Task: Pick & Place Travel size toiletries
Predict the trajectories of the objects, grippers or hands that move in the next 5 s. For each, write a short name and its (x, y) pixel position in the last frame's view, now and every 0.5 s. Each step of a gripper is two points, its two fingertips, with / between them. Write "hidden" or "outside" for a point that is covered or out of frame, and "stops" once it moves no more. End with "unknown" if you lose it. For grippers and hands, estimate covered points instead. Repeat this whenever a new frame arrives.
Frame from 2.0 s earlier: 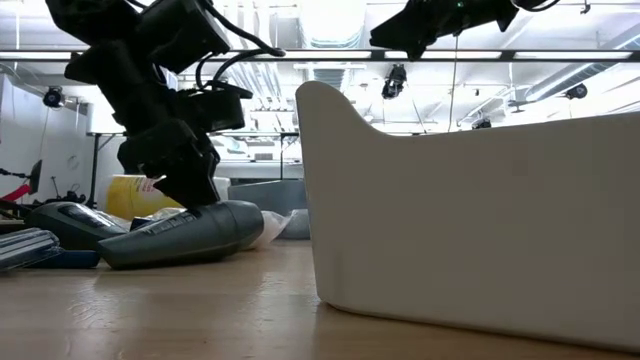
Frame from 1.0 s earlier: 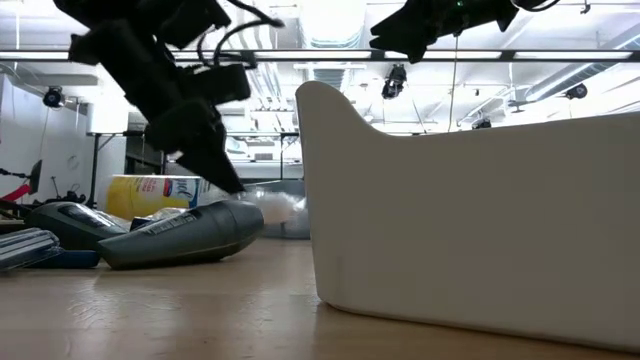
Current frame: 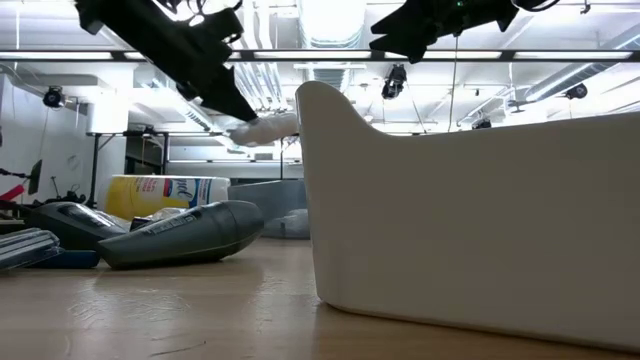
long white toiletry in plastic wrap: (265, 130) (269, 138) (272, 145) (279, 170) (286, 196) (290, 209) stops
robot's left gripper: (255, 117)/(255, 117) (255, 124)/(255, 124) (261, 131)/(261, 131) (274, 164)/(275, 164) (277, 166)/(279, 167) (274, 162)/(282, 164) (268, 137)/(275, 139) (248, 127)/(254, 127) (191, 151)/(196, 153) (176, 185)/(183, 187) (157, 213)/(165, 215)

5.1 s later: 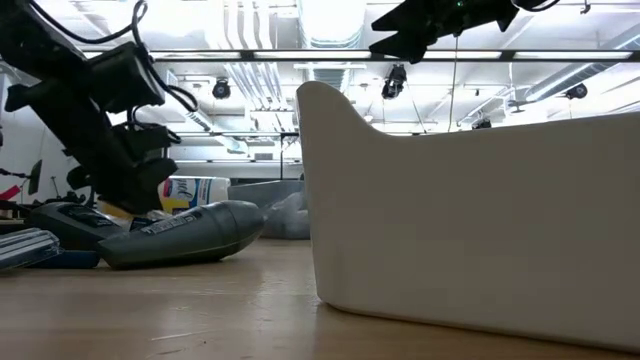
clear plastic pouch with white contents: (155, 223) (147, 221) (162, 205) (188, 174) (214, 142) (240, 133) (263, 154) (275, 183) (271, 195) stops
robot's left gripper: (156, 215)/(164, 216) (157, 219)/(157, 219) (187, 190)/(188, 190) (218, 149)/(218, 149) (232, 121)/(232, 122) (251, 111)/(251, 111) (275, 141)/(275, 141) (285, 170)/(285, 170) (281, 167)/(288, 169) (280, 144)/(290, 145) (262, 130)/(271, 131)

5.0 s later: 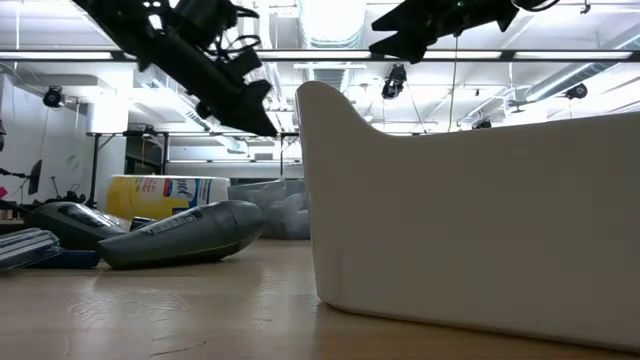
small white bottle in plastic wrap: (112, 225) (112, 225) (112, 225) (112, 225) (112, 225) (113, 225) (116, 224) (137, 213) (178, 183) (209, 159) (226, 146)
robot's left gripper: (262, 130)/(271, 131) (212, 141)/(219, 142) (163, 169)/(167, 171) (117, 180)/(121, 183) (88, 206)/(94, 212) (88, 225)/(99, 230) (96, 233)/(96, 233) (129, 214)/(129, 214) (180, 170)/(180, 170) (207, 148)/(207, 148) (219, 138)/(219, 138)
robot's right gripper: (374, 28)/(371, 49) (374, 28)/(371, 49) (374, 28)/(371, 49) (374, 28)/(371, 49) (374, 28)/(371, 49) (374, 28)/(371, 49) (374, 28)/(371, 49) (373, 27)/(370, 48) (374, 29)/(371, 49) (385, 51)/(380, 72) (411, 55)/(393, 79)

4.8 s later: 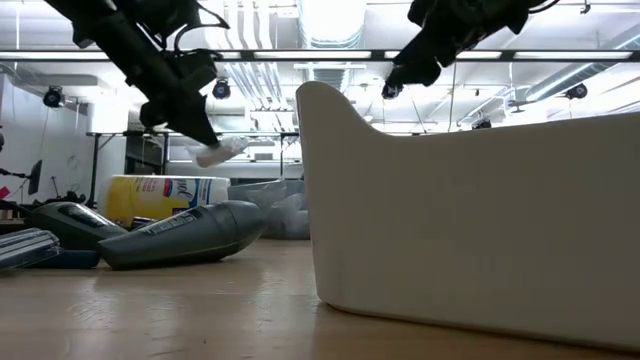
small white bottle in plastic wrap: (220, 151) (235, 139) (267, 137) (278, 152) (290, 166) (298, 180) (295, 187) (290, 194) stops
robot's left gripper: (215, 142)/(216, 142) (229, 130)/(229, 130) (261, 130)/(261, 130) (290, 152)/(291, 152) (301, 160)/(302, 160) (295, 167)/(296, 167) (281, 177)/(282, 177) (276, 178)/(281, 181) (283, 141)/(287, 142) (273, 134)/(274, 135) (254, 145)/(252, 145)
robot's right gripper: (395, 63)/(388, 82) (418, 52)/(395, 78) (419, 64)/(396, 86) (418, 63)/(397, 87) (418, 63)/(397, 87) (418, 63)/(397, 87) (418, 63)/(397, 87) (418, 63)/(397, 87) (418, 63)/(397, 87) (417, 62)/(396, 86) (410, 56)/(392, 82)

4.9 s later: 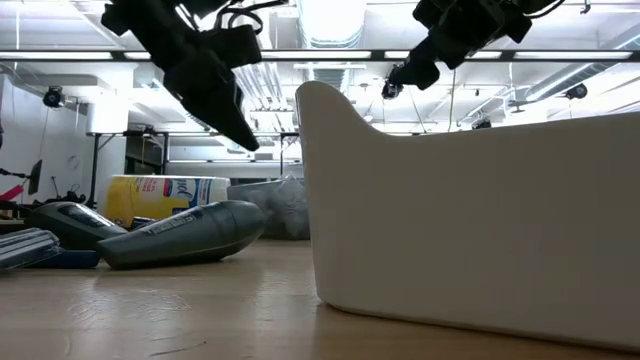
gray tapered toiletry bottle: (185, 236) (185, 236) (185, 236) (185, 236) (185, 236) (185, 236) (185, 236) (174, 237) (148, 240) (142, 239) (171, 211)
blue razor handle: (62, 259) (62, 259) (62, 259) (62, 259) (62, 259) (62, 259) (62, 259) (47, 261) (18, 265) stops
robot's left gripper: (254, 145)/(253, 145) (254, 145)/(252, 144) (224, 163)/(221, 161) (210, 170)/(208, 168) (222, 135)/(212, 118) (230, 112)/(224, 87) (237, 132)/(228, 92) (230, 204)/(222, 178) (214, 251)/(209, 237) (199, 259)/(198, 250) (206, 255)/(206, 247)
robot's right gripper: (411, 57)/(391, 81) (406, 53)/(387, 76) (413, 58)/(397, 88) (434, 79)/(421, 99) (451, 72)/(437, 91) (450, 70)/(438, 83) (447, 72)/(440, 80) (444, 73)/(440, 77) (447, 70)/(437, 80) (447, 66)/(434, 81) (447, 63)/(430, 81)

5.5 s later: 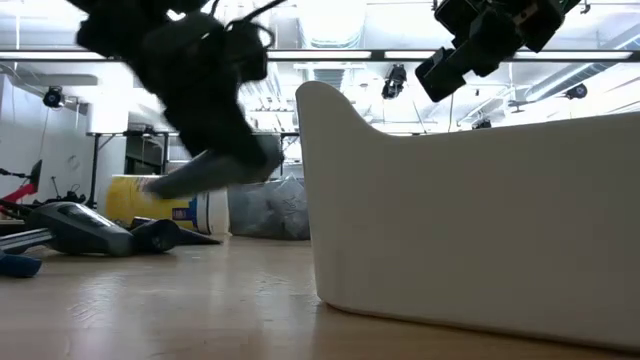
gray tapered toiletry bottle: (217, 169) (272, 123) (301, 93) (321, 59) (347, 54) (362, 52) (368, 56) (387, 61) (401, 85) (414, 117) (427, 148)
robot's left gripper: (268, 172)/(271, 157) (301, 123)/(309, 111) (317, 88)/(328, 77) (323, 47)/(334, 35) (354, 39)/(365, 25) (364, 39)/(374, 26) (364, 48)/(375, 34) (348, 38)/(361, 23) (335, 68)/(347, 56) (301, 108)/(310, 95) (291, 126)/(298, 113)
robot's right gripper: (447, 65)/(428, 79) (438, 78)/(425, 87) (422, 92)/(413, 100) (377, 82)/(371, 92) (347, 74)/(345, 87) (350, 67)/(348, 77) (353, 73)/(351, 82) (376, 78)/(376, 88) (403, 116)/(404, 123) (423, 158)/(426, 164) (434, 173)/(434, 177)

